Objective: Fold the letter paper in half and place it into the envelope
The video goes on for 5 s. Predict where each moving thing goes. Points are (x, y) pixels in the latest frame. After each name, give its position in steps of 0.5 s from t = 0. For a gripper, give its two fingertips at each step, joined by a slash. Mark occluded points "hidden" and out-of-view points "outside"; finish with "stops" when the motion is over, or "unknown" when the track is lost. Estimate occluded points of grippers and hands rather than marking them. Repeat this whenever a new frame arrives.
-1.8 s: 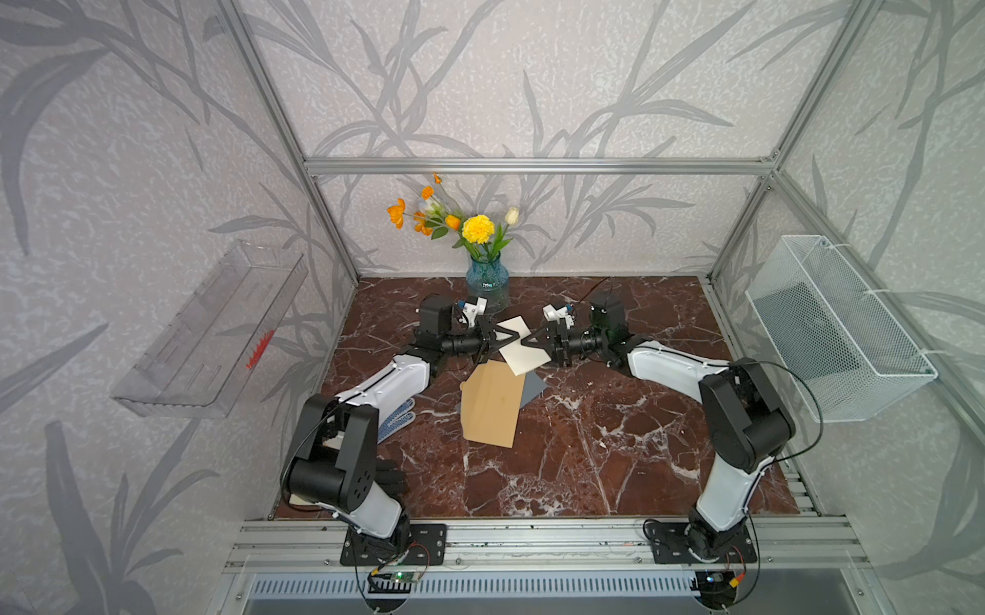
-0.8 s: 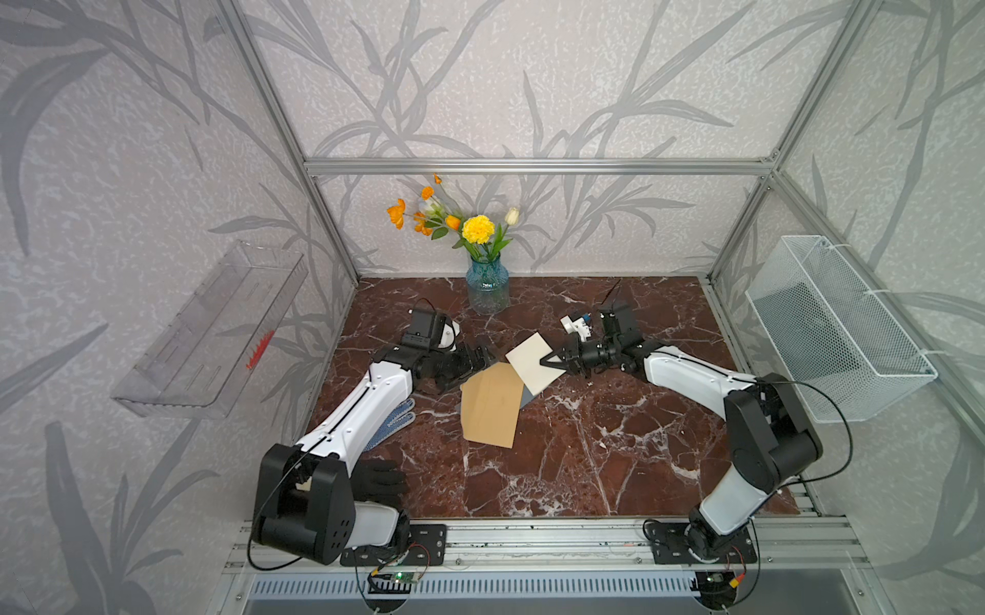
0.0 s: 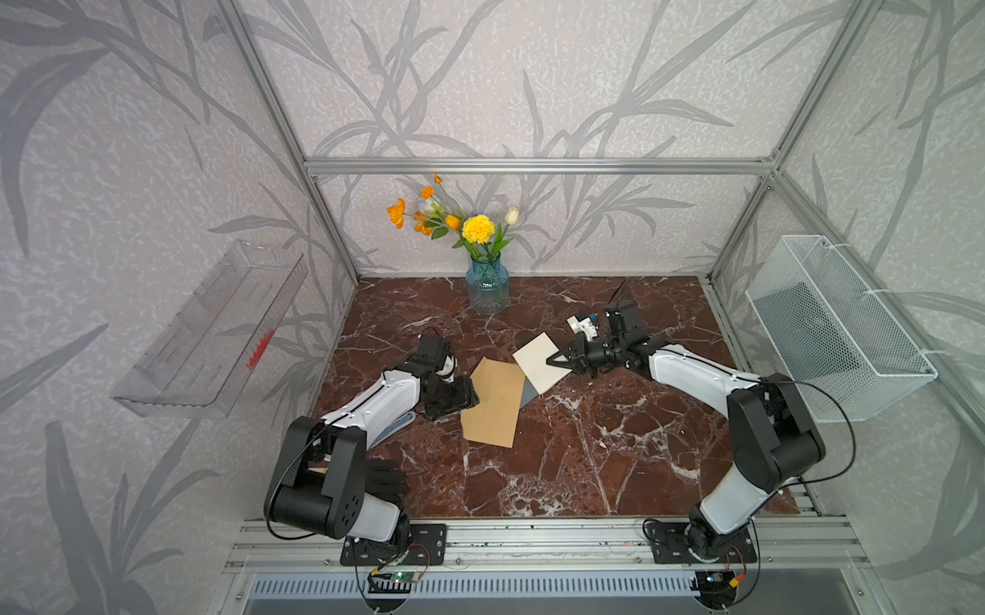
folded white letter paper: (542, 363) (546, 363) (533, 368) (509, 371) (507, 371) (507, 374) stops
tan kraft envelope: (493, 403) (493, 398) (493, 381) (497, 376) (505, 374) stops
robot's left gripper: (456, 409)/(477, 402) (466, 402)/(468, 402) (470, 379)/(471, 378) (479, 374)/(480, 373) (489, 370)/(490, 369) (495, 369)/(495, 369) stops
robot's right gripper: (548, 362)/(548, 362) (553, 362)/(553, 363) (538, 365)/(538, 365) (511, 369)/(512, 369) (500, 358)/(500, 358) (491, 357)/(492, 357) (500, 367)/(501, 367) (497, 370)/(513, 371) (505, 355)/(506, 355) (499, 363)/(499, 363) (507, 370)/(508, 371)

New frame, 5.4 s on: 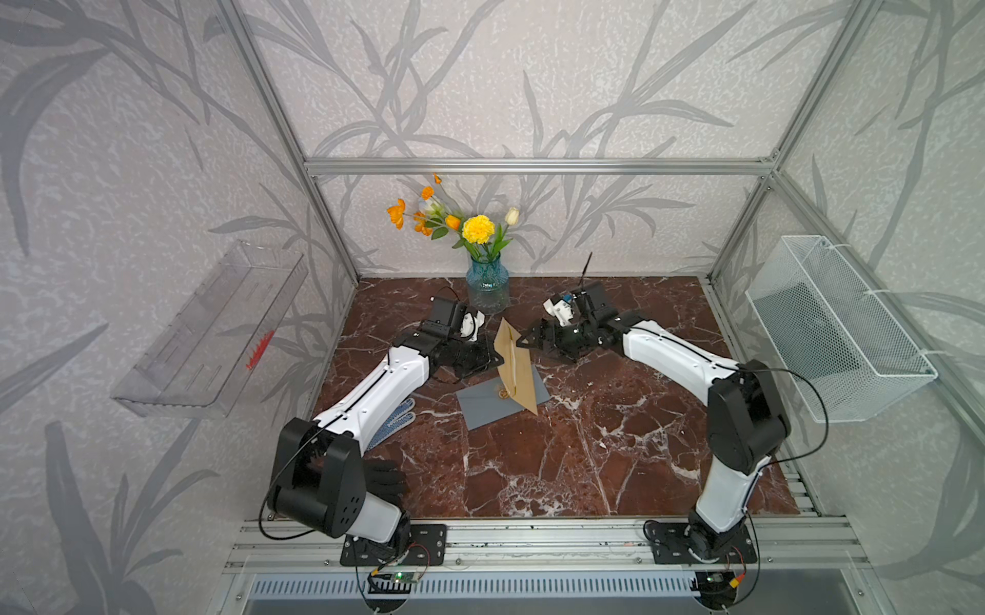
folded white letter paper: (517, 367) (521, 360) (524, 352) (524, 349) (524, 343) (526, 336) (529, 343) (526, 347) (531, 349) (551, 364) (565, 379)
tan kraft envelope: (516, 366) (518, 358) (521, 350) (521, 347) (521, 342) (522, 335) (524, 342) (522, 347) (528, 349) (547, 363) (565, 378)
robot's left gripper: (503, 362)/(503, 362) (516, 343)/(517, 343) (515, 343)/(515, 343) (509, 345)/(510, 345) (508, 340)/(508, 340) (509, 339)/(509, 339) (503, 349)/(503, 349) (499, 360)/(500, 359) (501, 362)/(514, 352) (488, 366)/(510, 351) (488, 368)/(510, 353)
robot's right gripper: (517, 344)/(540, 356) (536, 346)/(551, 363) (538, 350)/(551, 369) (540, 333)/(544, 355) (539, 340)/(546, 363) (538, 332)/(538, 351) (541, 339)/(542, 346) (537, 341)/(539, 343) (531, 353)/(532, 354) (551, 368)/(552, 369) (569, 377)/(596, 384)

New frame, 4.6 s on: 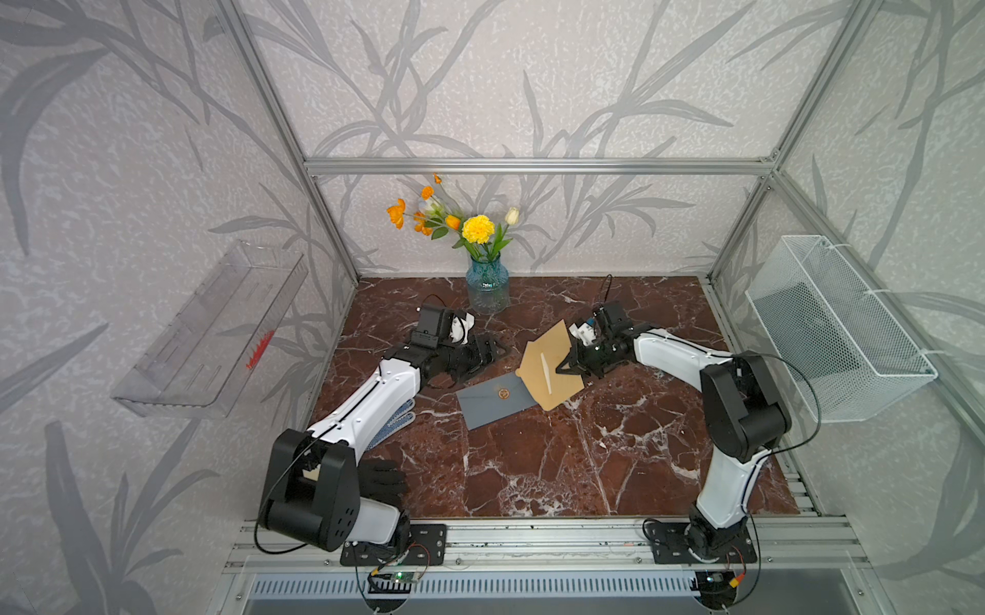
folded white letter paper: (556, 367) (568, 381) (568, 381) (568, 381) (572, 381) hidden hidden hidden hidden hidden hidden
tan kraft envelope: (551, 366) (568, 381) (568, 381) (568, 381) (573, 381) stops
robot's left gripper: (488, 367)/(510, 352) (488, 368)/(510, 353) (492, 381)/(511, 369) (523, 378)/(524, 378) (548, 381)/(549, 380) (562, 380)/(563, 380) stops
robot's right gripper: (557, 371)/(557, 371) (576, 377)/(610, 383) (603, 371)/(620, 372) (588, 384)/(589, 384) (581, 389)/(582, 390) (578, 391)/(579, 391) (579, 390)/(580, 390) (574, 371)/(574, 371) (575, 377)/(575, 377) (575, 380)/(576, 380) (582, 385)/(583, 385)

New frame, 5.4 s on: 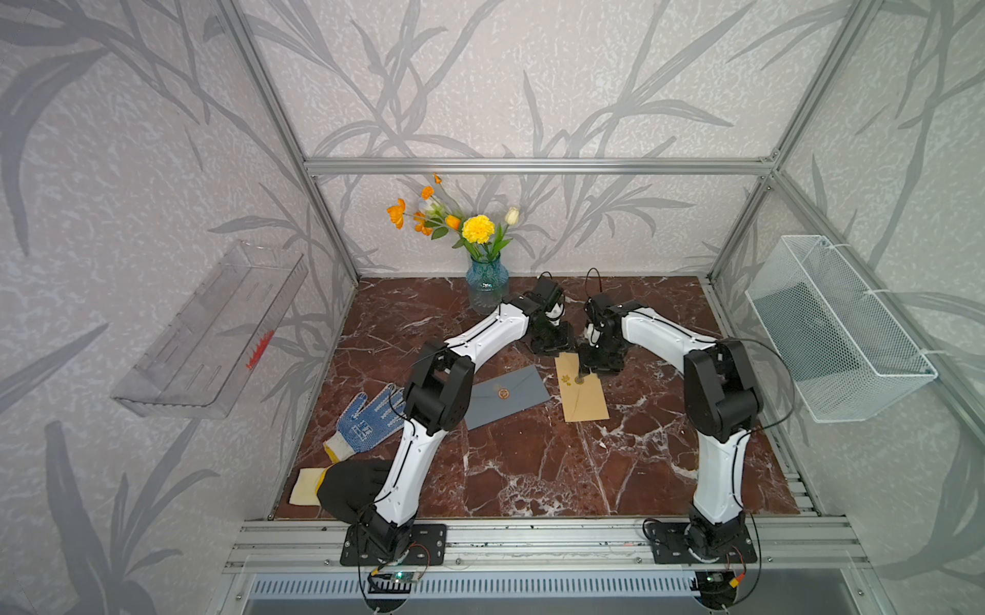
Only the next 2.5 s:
robot's left gripper: (562, 355)/(579, 351) (442, 343)/(479, 334) (373, 379)/(412, 365) (367, 373)/(404, 359) (381, 365)/(418, 357) (385, 364)/(423, 357)
robot's right gripper: (580, 376)/(597, 376) (608, 341)/(644, 340) (644, 374)/(683, 372) (640, 360)/(679, 360) stops

